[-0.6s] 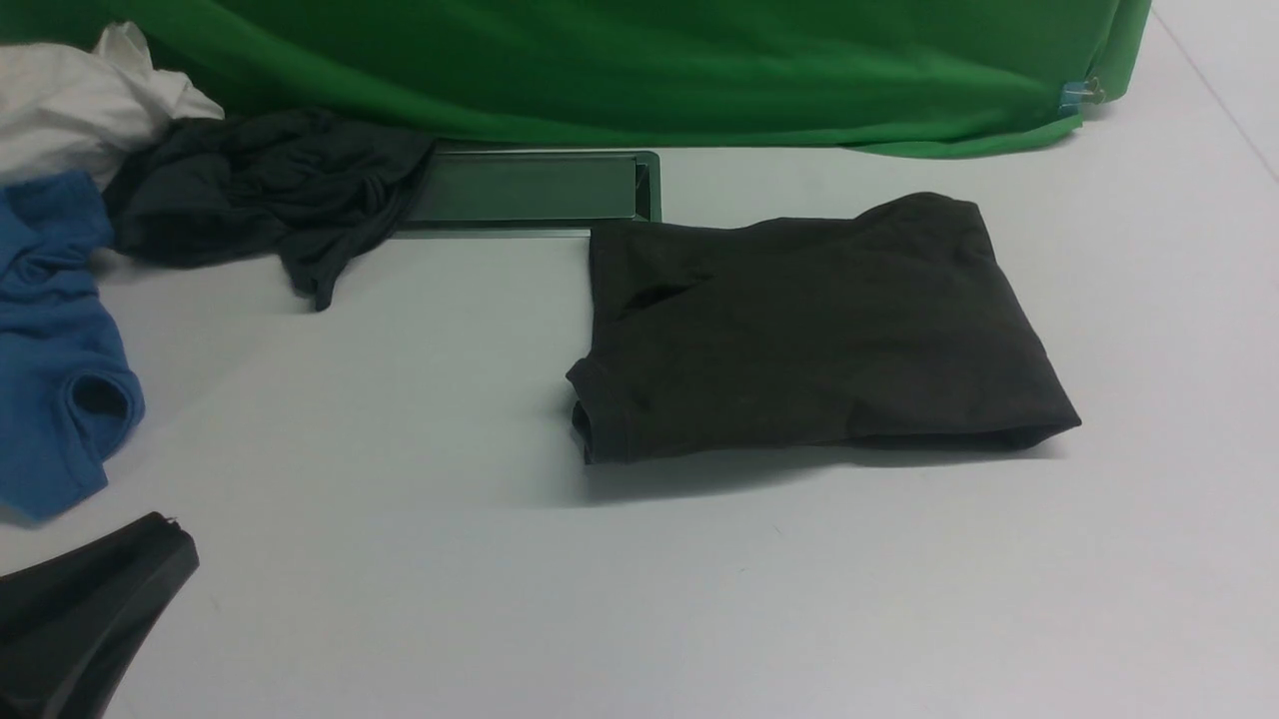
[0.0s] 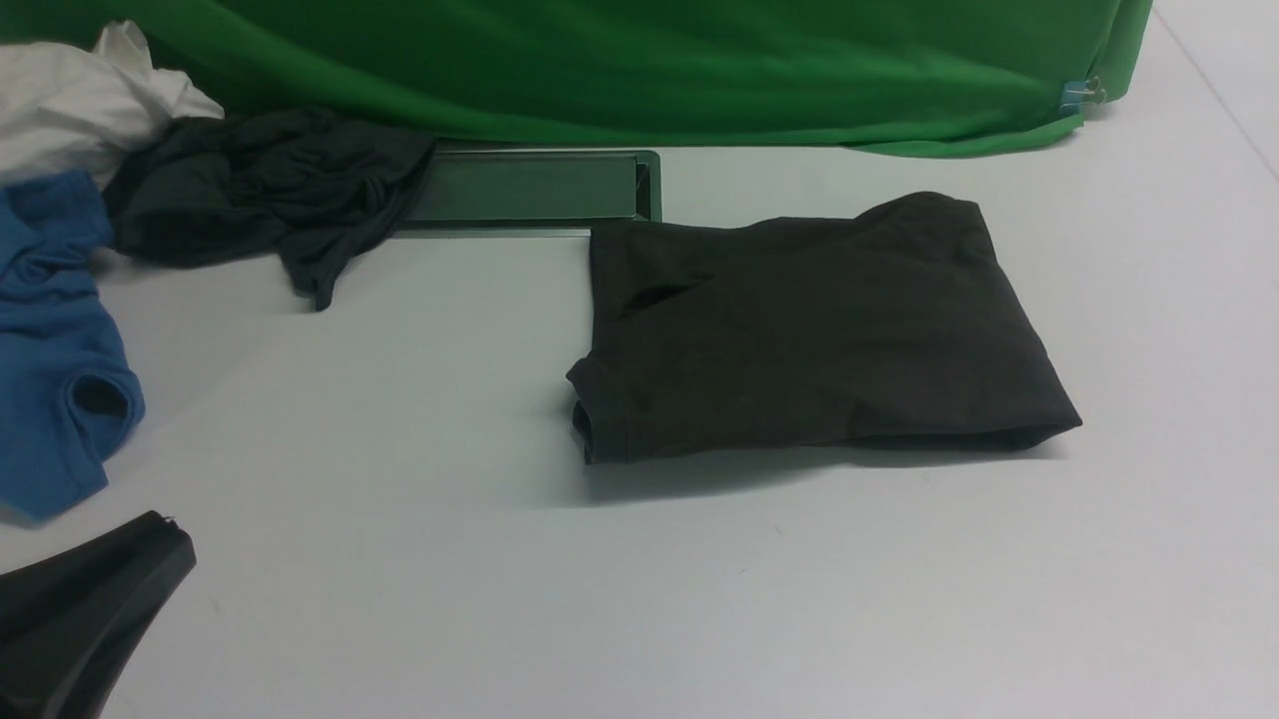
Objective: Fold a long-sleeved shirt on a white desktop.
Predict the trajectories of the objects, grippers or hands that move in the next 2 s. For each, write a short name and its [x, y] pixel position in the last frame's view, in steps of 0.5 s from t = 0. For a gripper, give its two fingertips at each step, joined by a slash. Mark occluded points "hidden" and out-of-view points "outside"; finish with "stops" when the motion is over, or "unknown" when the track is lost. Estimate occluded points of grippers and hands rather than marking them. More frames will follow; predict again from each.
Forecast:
robot's left gripper: [165, 543]/[169, 546] [165, 543]/[169, 546] [1, 507]/[6, 507] [86, 608]/[90, 609] [81, 607]/[85, 608]

